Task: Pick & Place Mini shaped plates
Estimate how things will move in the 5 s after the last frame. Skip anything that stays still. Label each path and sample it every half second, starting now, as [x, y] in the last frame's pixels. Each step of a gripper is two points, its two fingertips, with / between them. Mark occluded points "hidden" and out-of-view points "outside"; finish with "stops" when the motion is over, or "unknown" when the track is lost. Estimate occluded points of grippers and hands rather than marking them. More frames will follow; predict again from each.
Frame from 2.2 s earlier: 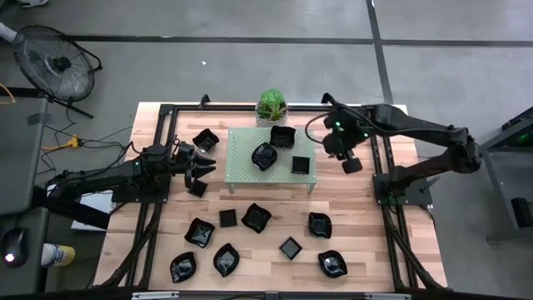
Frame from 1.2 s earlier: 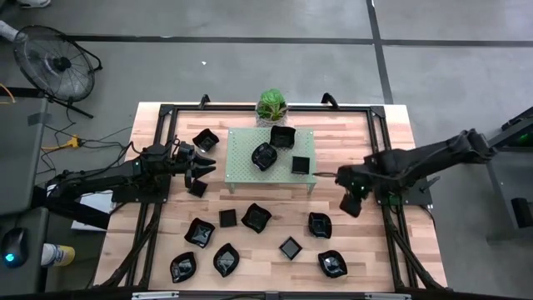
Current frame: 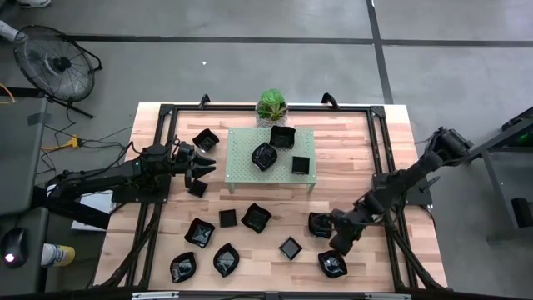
black leaf-shaped plate: [332, 263] [332, 263] [332, 263] [332, 263] [331, 265] [329, 259] [325, 236] [320, 205] [302, 163] [278, 132] [263, 118]
robot's left gripper: [216, 163]/[216, 169] [216, 163]/[216, 169] [216, 163]/[216, 169] [216, 163]/[216, 168] [216, 163]/[216, 169] [216, 163]/[216, 169] [214, 156]/[216, 161] [213, 151]/[215, 155] [211, 142]/[211, 144] [212, 121]/[215, 127] [230, 106]/[238, 117]
robot's right gripper: [339, 250]/[342, 246] [337, 255]/[339, 252] [334, 256]/[336, 252] [335, 255]/[336, 253] [337, 256]/[337, 256] [335, 250]/[335, 250] [332, 227]/[332, 227] [328, 192]/[328, 192] [313, 152]/[313, 152] [284, 126]/[284, 126] [277, 105]/[277, 105]

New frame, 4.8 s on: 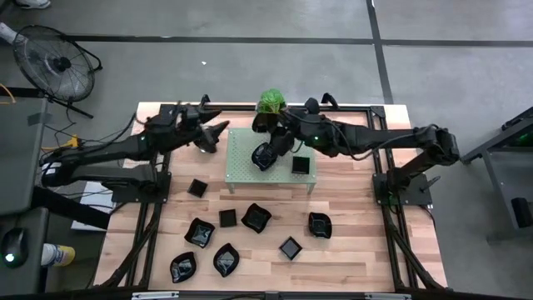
black leaf-shaped plate: [265, 121] [261, 112] [257, 104] [258, 97] [256, 93] [254, 93] [254, 93] [254, 94] [254, 95] [252, 96] [250, 101]
robot's left gripper: [223, 110]/[230, 121] [235, 100]/[244, 111] [240, 99]/[250, 110] [238, 95]/[248, 105] [236, 92]/[247, 102] [239, 92]/[249, 99] [241, 92]/[246, 97] [242, 94]/[245, 96] [243, 95]/[243, 95] [243, 94]/[243, 94] [239, 100]/[239, 100]
robot's right gripper: [277, 115]/[277, 115] [274, 97]/[274, 97] [268, 98]/[268, 98] [271, 93]/[271, 93] [270, 88]/[270, 88] [268, 89]/[268, 89] [267, 90]/[267, 90] [267, 90]/[267, 90] [267, 90]/[267, 90] [264, 94]/[268, 90] [284, 90]/[293, 83]

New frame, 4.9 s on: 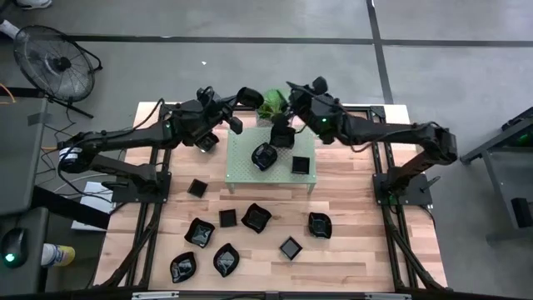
black leaf-shaped plate: [250, 97] [252, 115] [253, 132] [255, 146] [256, 148] [259, 150] [260, 152] [257, 155] stops
robot's left gripper: [240, 96]/[240, 96] [231, 113]/[231, 113] [243, 134]/[243, 134] [244, 145]/[244, 145] [245, 152]/[245, 152] [250, 149]/[250, 149] [247, 155]/[247, 155] [243, 157]/[243, 157] [244, 156]/[244, 156] [243, 156]/[246, 156] [234, 141]/[238, 142]
robot's right gripper: [278, 90]/[287, 82] [309, 93]/[317, 86] [326, 99]/[334, 92] [342, 104]/[349, 96] [345, 104]/[352, 96] [345, 105]/[351, 98] [345, 106]/[352, 98] [345, 106]/[352, 99] [345, 107]/[351, 100] stops

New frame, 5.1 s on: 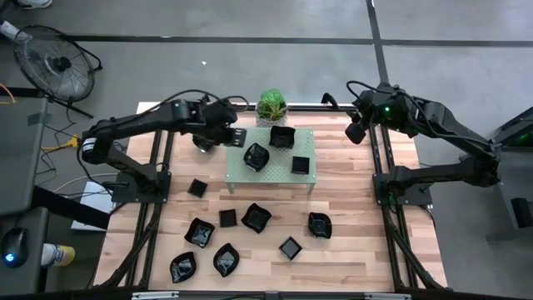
robot's left gripper: [229, 138]/[233, 139] [209, 127]/[213, 127] [199, 126]/[205, 127] [196, 131]/[203, 134] [196, 132]/[203, 134] [197, 136]/[204, 139] stops

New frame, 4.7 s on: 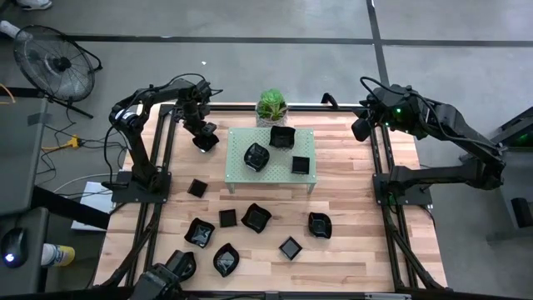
black wavy square dish: [206, 140] [205, 140] [205, 140] [202, 126] [203, 97] [225, 78] [235, 72] [245, 67] [253, 63] [255, 65] [257, 67]
robot's left gripper: [197, 136]/[201, 138] [199, 137]/[199, 137] [197, 138]/[197, 138] [193, 122]/[193, 122] [194, 96]/[194, 96] [216, 74]/[216, 74] [222, 60]/[222, 60] [234, 58]/[234, 58] [241, 61]/[241, 61] [244, 63]/[244, 63] [247, 67]/[247, 67]
robot's right gripper: [352, 110]/[359, 103] [352, 110]/[359, 103] [351, 111]/[358, 104] [350, 110]/[357, 104] [348, 107]/[354, 101] [324, 101]/[330, 95] [294, 87]/[300, 79] [272, 77]/[279, 70] [266, 70]/[274, 63] [265, 68]/[272, 62] [269, 64]/[269, 64]

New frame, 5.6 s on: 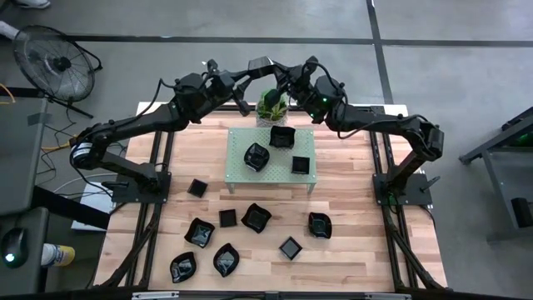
black wavy square dish: [261, 67] [267, 66] [276, 65] [291, 78] [301, 98] [290, 118] [283, 126] [283, 128] [284, 130] [281, 133] [281, 136]
robot's left gripper: [251, 71]/[254, 76] [237, 63]/[244, 71] [215, 65]/[221, 73] [222, 84]/[226, 90] [225, 92]/[228, 98] stops
robot's right gripper: [269, 64]/[269, 64] [272, 65]/[272, 65] [287, 56]/[287, 56] [303, 65]/[303, 65] [311, 90]/[311, 90] [298, 114]/[298, 114] [293, 121]/[293, 121] [291, 126]/[291, 126] [292, 126]/[292, 126] [289, 130]/[289, 130] [288, 131]/[292, 132]

